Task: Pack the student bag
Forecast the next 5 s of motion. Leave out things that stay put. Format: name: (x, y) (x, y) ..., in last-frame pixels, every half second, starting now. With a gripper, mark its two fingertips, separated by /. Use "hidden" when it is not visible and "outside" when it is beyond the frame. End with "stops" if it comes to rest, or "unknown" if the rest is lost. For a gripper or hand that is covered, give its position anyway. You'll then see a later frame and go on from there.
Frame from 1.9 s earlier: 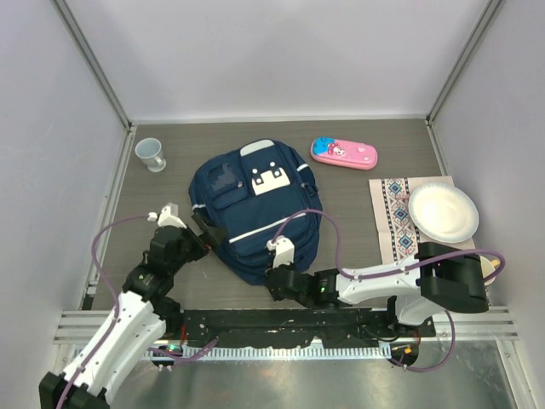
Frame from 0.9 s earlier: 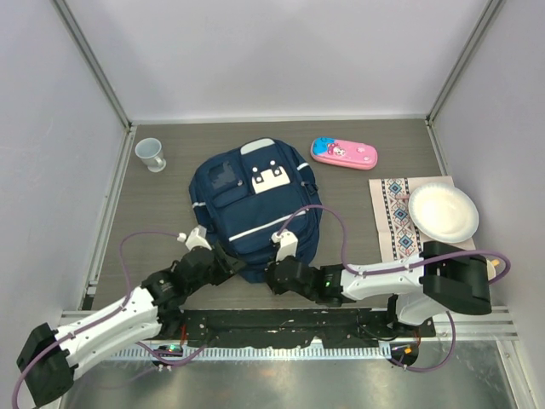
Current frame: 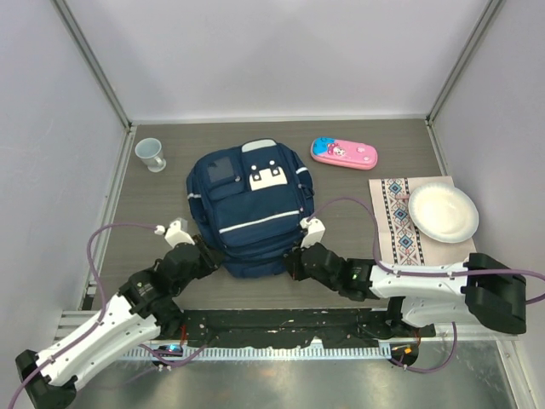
robot's left gripper: (215, 256)/(223, 252) (218, 260)/(238, 246) (246, 274)/(266, 260) (250, 267)/(262, 251) (248, 260)/(248, 260) (227, 255)/(227, 255) (210, 256)/(231, 245) (236, 241)/(265, 249) (260, 246)/(283, 264) (269, 254)/(277, 261) (265, 256)/(265, 256)
robot's right gripper: (284, 260)/(285, 260) (289, 261)/(289, 261) (288, 261)/(289, 261) (287, 266)/(288, 265) (285, 266)/(286, 265) (297, 249)/(298, 249) (304, 252)/(305, 252) (304, 251)/(304, 251) (303, 251)/(304, 251) (304, 253)/(305, 252) (305, 248)/(306, 248)

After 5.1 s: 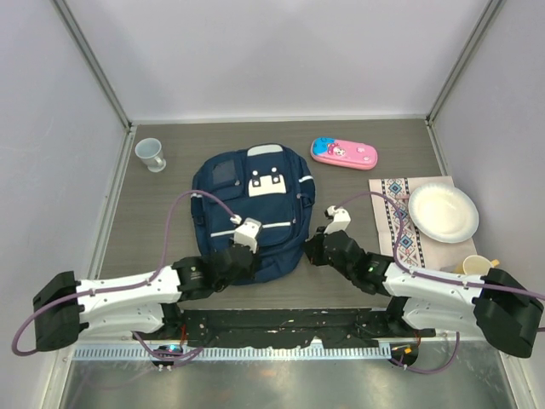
robot's left gripper: (259, 258)/(259, 258) (248, 260)/(249, 260) (244, 260)/(244, 260) (247, 261)/(247, 261) (246, 264)/(246, 264) (245, 266)/(245, 266) (259, 267)/(264, 269) (240, 253)/(266, 260) (227, 252)/(253, 256) (224, 254)/(252, 256) (222, 253)/(249, 254)
robot's right gripper: (306, 245)/(306, 245) (308, 233)/(309, 233) (304, 229)/(305, 228) (313, 225)/(314, 225) (313, 221)/(313, 221) (309, 215)/(310, 215) (320, 210)/(326, 211) (346, 181)/(364, 189) (322, 220)/(329, 225) (302, 252)/(305, 253) (325, 202)/(340, 211)

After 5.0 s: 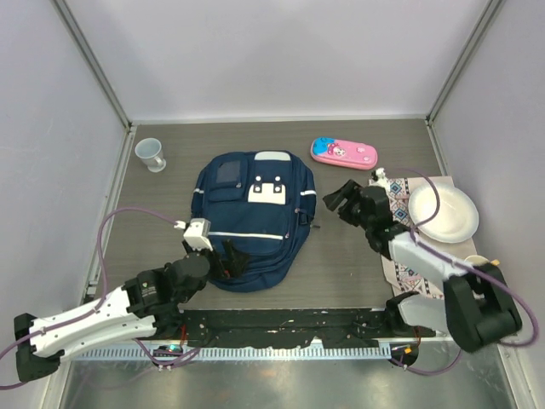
navy blue backpack: (252, 220) (262, 221) (271, 222) (278, 224) (272, 224) (272, 224) (266, 224) (274, 222) (276, 216) (270, 214) (271, 214)
robot's left gripper: (223, 253)/(249, 254) (227, 259)/(253, 260) (230, 259)/(257, 262) (235, 254)/(261, 256) (233, 254)/(261, 256) (231, 250)/(258, 251) (234, 258)/(260, 260) (235, 259)/(261, 262) (262, 249)/(288, 255) (286, 258)/(307, 262) (293, 255)/(308, 257)
robot's right gripper: (324, 199)/(339, 209) (306, 199)/(310, 203) (332, 222)/(332, 222) (333, 235)/(333, 235) (310, 249)/(319, 254) (314, 223)/(335, 230) (305, 212)/(318, 219) (318, 215)/(319, 216) (322, 220)/(322, 221) (315, 221)/(315, 222) (317, 221)/(318, 222)

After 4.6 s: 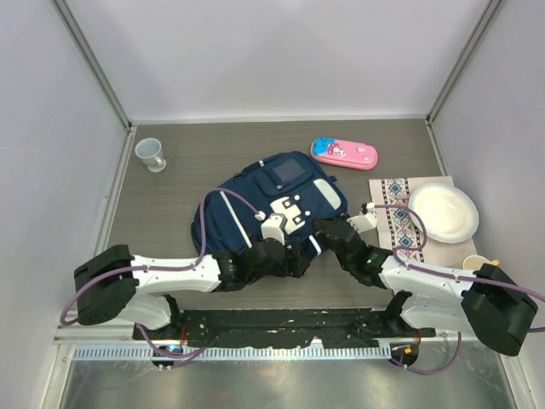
navy blue backpack: (270, 215) (272, 214) (273, 213) (273, 214) (272, 215) (270, 216) (270, 214) (257, 211) (250, 212) (251, 214) (251, 217)
robot's left gripper: (286, 258)/(308, 261) (293, 255)/(309, 257) (295, 252)/(305, 253) (290, 251)/(300, 251) (285, 247)/(305, 246) (277, 245)/(281, 245) (269, 246)/(270, 246) (264, 256)/(264, 256) (270, 260)/(270, 260) (273, 257)/(273, 257) (277, 257)/(277, 257)
robot's right gripper: (315, 221)/(316, 223) (317, 221)/(318, 222) (317, 222)/(319, 223) (317, 223)/(318, 223) (313, 224)/(315, 225) (308, 229)/(309, 230) (309, 223)/(310, 224) (304, 208)/(305, 208) (299, 204)/(314, 209) (294, 231)/(306, 237) (283, 234)/(291, 238)

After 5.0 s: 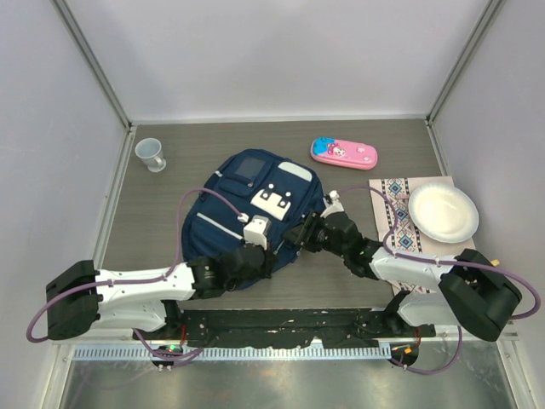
navy blue backpack: (251, 217) (250, 216) (244, 209) (247, 209) (248, 210) (247, 209) (244, 206) (244, 204) (246, 203) (251, 201) (251, 201)
robot's left gripper: (277, 258)/(277, 258) (273, 258)/(273, 258) (252, 262)/(252, 262) (264, 263)/(264, 263) (272, 261)/(272, 261) (273, 259)/(273, 259) (269, 255)/(269, 256) (234, 255)/(234, 255) (236, 257)/(236, 257) (258, 256)/(258, 256) (257, 251)/(257, 251)
robot's right gripper: (283, 234)/(290, 237) (286, 222)/(286, 222) (281, 205)/(282, 205) (304, 197)/(318, 202) (290, 232)/(303, 237) (279, 234)/(285, 236) (286, 226)/(286, 226) (298, 207)/(299, 207) (306, 200)/(317, 205) (280, 233)/(291, 238) (281, 229)/(281, 229)

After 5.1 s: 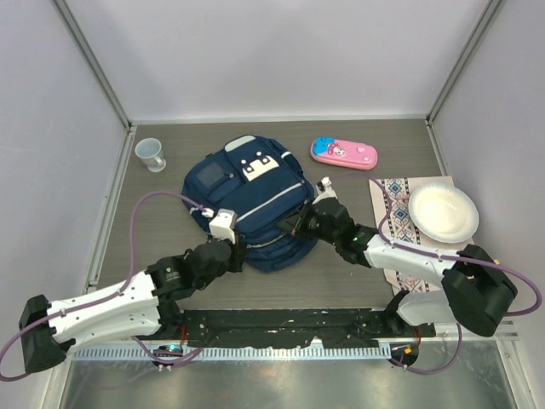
robot's left gripper: (246, 249)/(246, 249) (217, 227)/(217, 227) (215, 216)/(240, 217) (248, 213)/(272, 228) (247, 207)/(267, 219) (259, 210)/(259, 210) (253, 210)/(254, 210) (250, 209)/(250, 209) (250, 212)/(250, 212) (250, 215)/(250, 215) (251, 216)/(251, 216)
robot's right gripper: (280, 223)/(281, 224) (281, 218)/(282, 218) (283, 214)/(284, 214) (276, 201)/(277, 202) (273, 196)/(275, 197) (272, 194)/(275, 195) (284, 177)/(302, 183) (346, 146)/(366, 160) (373, 143)/(390, 159) (376, 141)/(392, 156) (365, 142)/(380, 154)

